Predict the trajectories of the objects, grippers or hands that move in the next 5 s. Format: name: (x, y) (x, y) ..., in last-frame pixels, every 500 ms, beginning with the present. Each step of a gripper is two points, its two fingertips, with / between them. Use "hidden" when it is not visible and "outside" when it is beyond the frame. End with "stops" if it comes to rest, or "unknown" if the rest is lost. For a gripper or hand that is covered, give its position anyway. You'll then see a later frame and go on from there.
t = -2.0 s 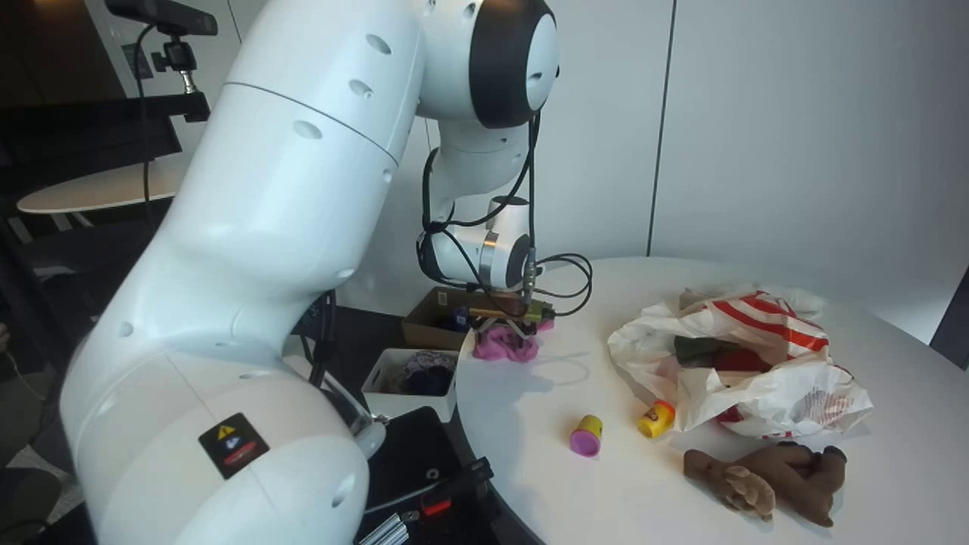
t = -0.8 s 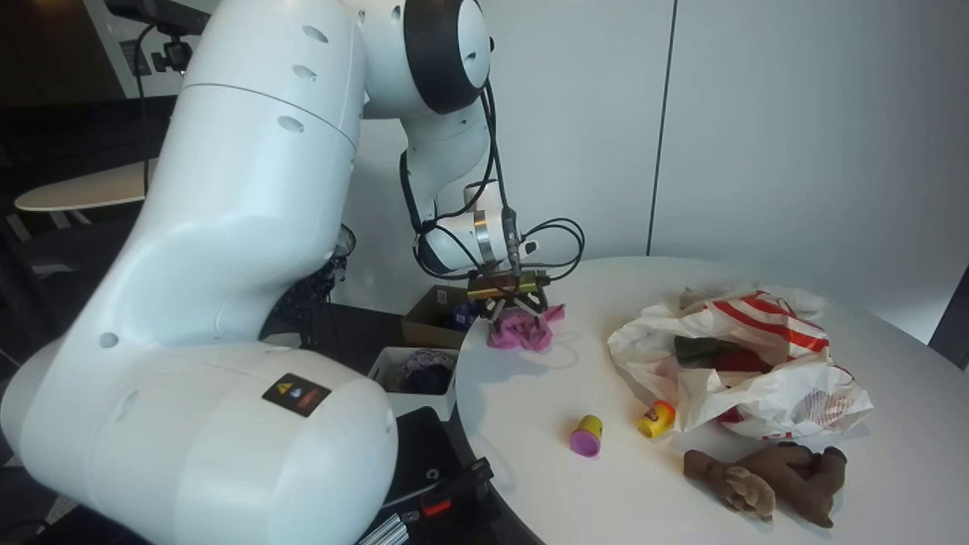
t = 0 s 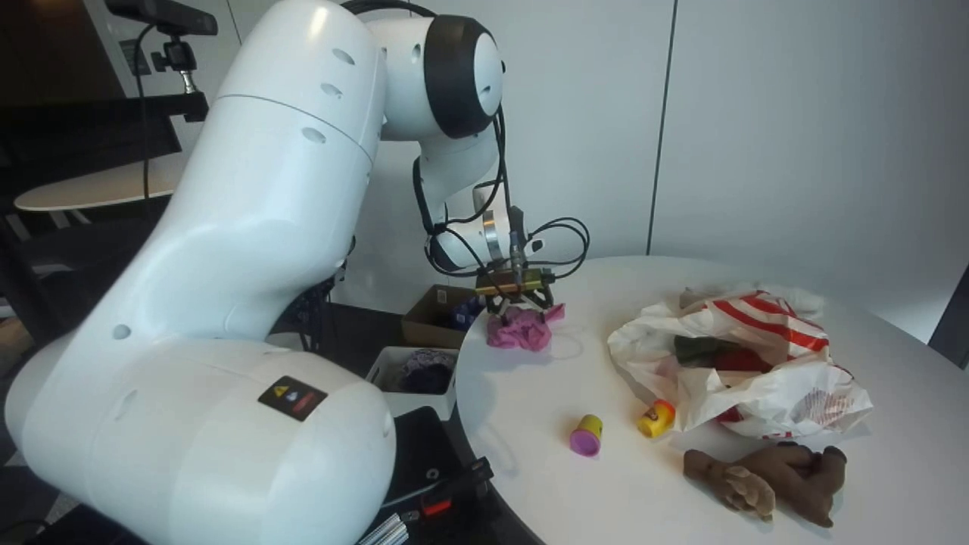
pink cloth: (524, 329) (531, 330) (538, 332) (579, 325) (603, 307) (594, 288) (607, 294) (636, 329) (665, 338) (678, 346) (689, 355)
gripper: (542, 320)/(506, 324) (541, 334)/(506, 336) (540, 340)/(522, 340) (588, 324)/(583, 323) (633, 294)/(626, 293) (598, 269)/(592, 266) (610, 272)/(603, 268) (640, 307)/(633, 303) (675, 321)/(668, 318) (688, 307)/(681, 305) (697, 340)/(690, 338)

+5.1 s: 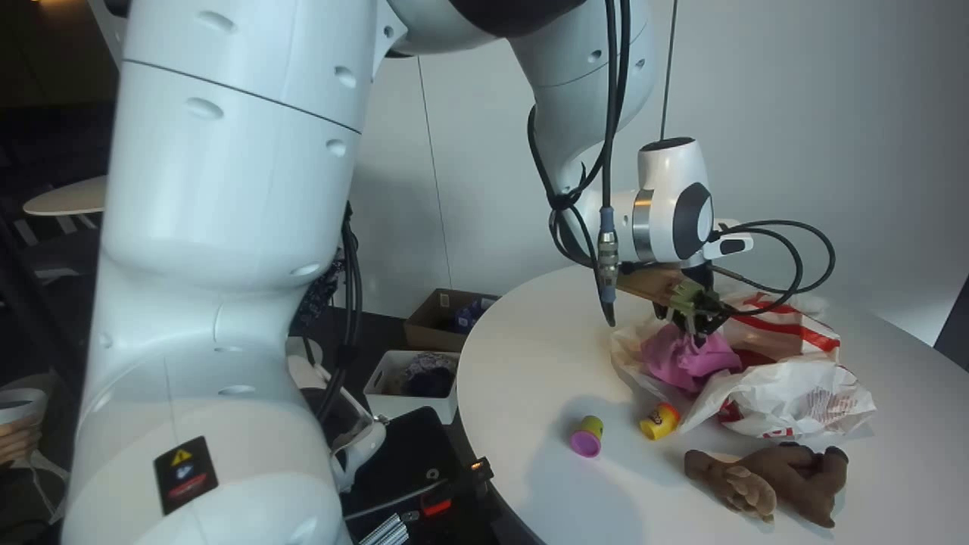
gripper: (698, 344)/(691, 341) (717, 355)/(709, 353) (724, 359)/(717, 356) (728, 377)/(720, 374) (753, 333)/(716, 332) (666, 305)/(621, 299) (608, 335)/(567, 328) (630, 351)/(588, 345) (639, 362)/(596, 356) (645, 359)/(604, 352) (652, 358)/(611, 352)

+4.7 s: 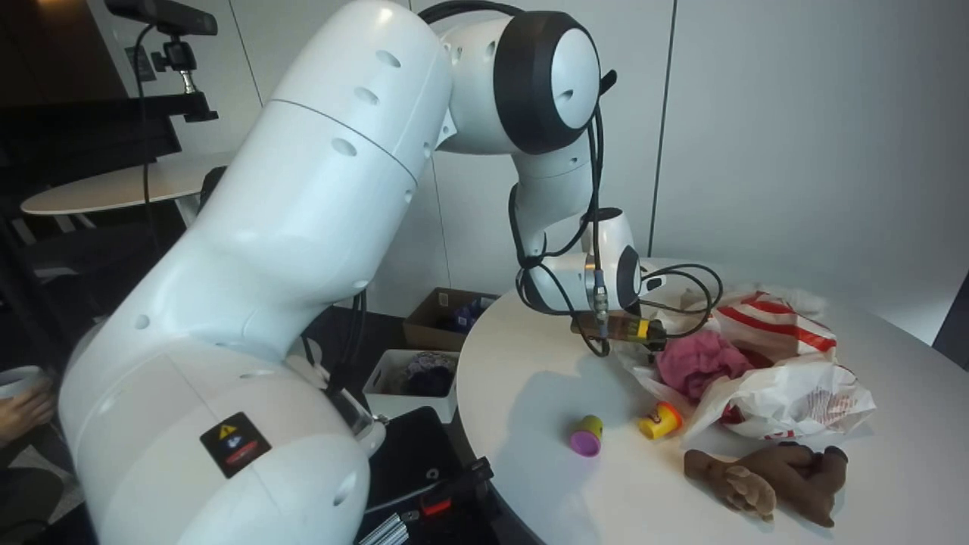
pink cloth: (703, 365) (703, 364) (703, 364) (701, 365) (700, 368) (682, 355) (665, 343) (651, 332) (643, 326) (637, 330) (632, 335)
white and red plastic bag: (745, 365) (746, 365) (747, 365) (747, 365) (746, 365) (729, 360) (712, 355) (698, 349) (688, 342) (683, 343) (679, 344)
gripper: (649, 360)/(607, 353) (661, 356)/(620, 352) (662, 360)/(630, 357) (648, 356)/(639, 355) (642, 356)/(633, 354) (637, 346)/(630, 341) (605, 309)/(600, 302) (592, 265)/(588, 257) (592, 267)/(587, 258) (595, 289)/(573, 265) (626, 293)/(589, 266)

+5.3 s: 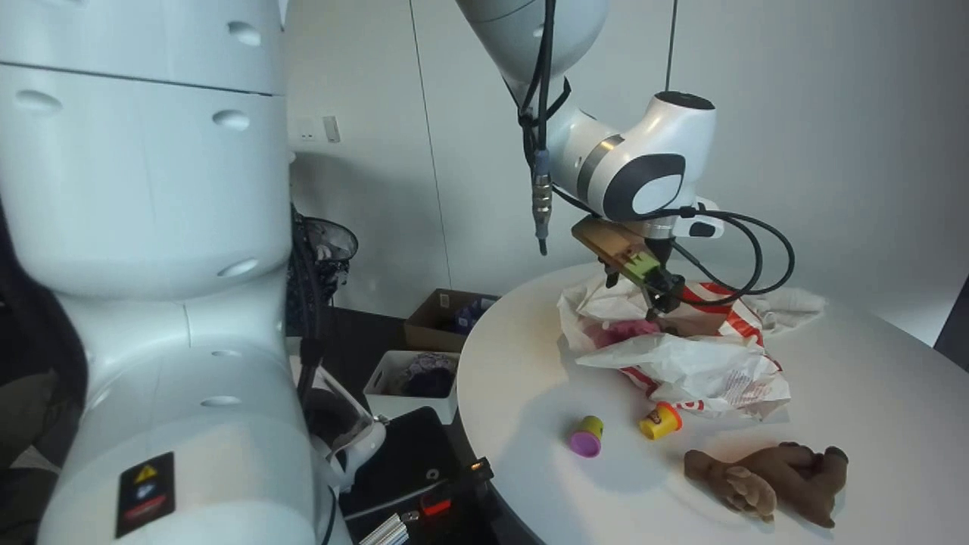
brown plush toy: (769, 481) (769, 481) (769, 481) (769, 481) (771, 482) (776, 480) (770, 453) (729, 365) (688, 277) (674, 290) (665, 318)
gripper: (649, 317)/(611, 288) (682, 380)/(649, 338) (717, 450)/(685, 398) (761, 481)/(722, 430) (798, 509)/(754, 457) (796, 501)/(772, 473) (785, 468)/(776, 459) (785, 363)/(777, 359) (701, 264)/(693, 263) (658, 303)/(651, 299) (658, 344)/(650, 340)

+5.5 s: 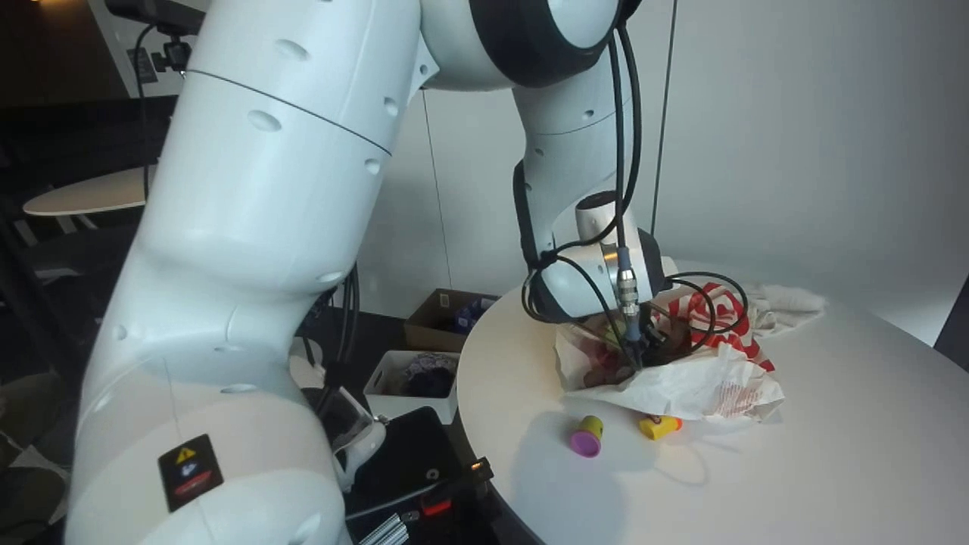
pink cloth: (613, 359) (612, 356) (612, 354) (612, 352) (631, 351) (643, 345) (645, 345) (646, 347) (647, 348) hidden hidden
white and red plastic bag: (671, 356) (670, 356) (669, 356) (670, 356) (689, 348) (698, 339) stops
brown plush toy: (654, 348) (639, 354) (626, 359) (625, 360) (661, 359) (672, 351) (671, 354) (669, 360) stops
gripper: (644, 361)/(636, 358) (638, 356)/(630, 352) (629, 367)/(621, 363) (624, 367)/(616, 363) (669, 368)/(661, 365) (682, 345)/(674, 342) (676, 367)/(668, 364) (686, 358)/(661, 348) (672, 318)/(629, 306) (664, 377)/(620, 356) (676, 433)/(632, 404)

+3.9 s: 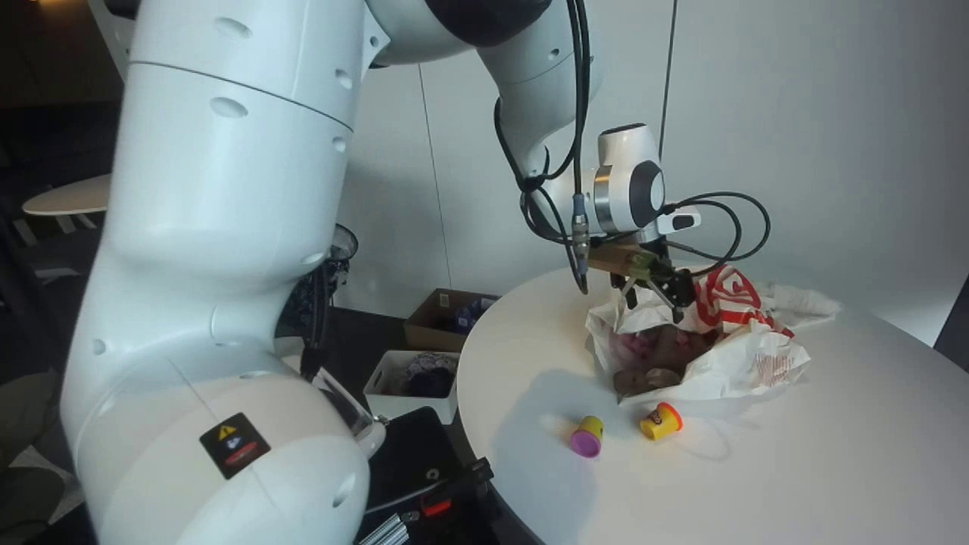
yellow tub with orange lid: (660, 422) (660, 422) (660, 422) (659, 416) (655, 399) (652, 372) (663, 341) (684, 338) (687, 344) stops
gripper: (676, 319)/(634, 307) (661, 366)/(617, 346) (675, 430)/(632, 401) (687, 435)/(643, 407) (683, 438)/(657, 422) (668, 378)/(644, 368) (684, 343)/(659, 336) (705, 337)/(679, 333) (719, 328)/(674, 324) (665, 342)/(621, 332) (614, 390)/(570, 376)

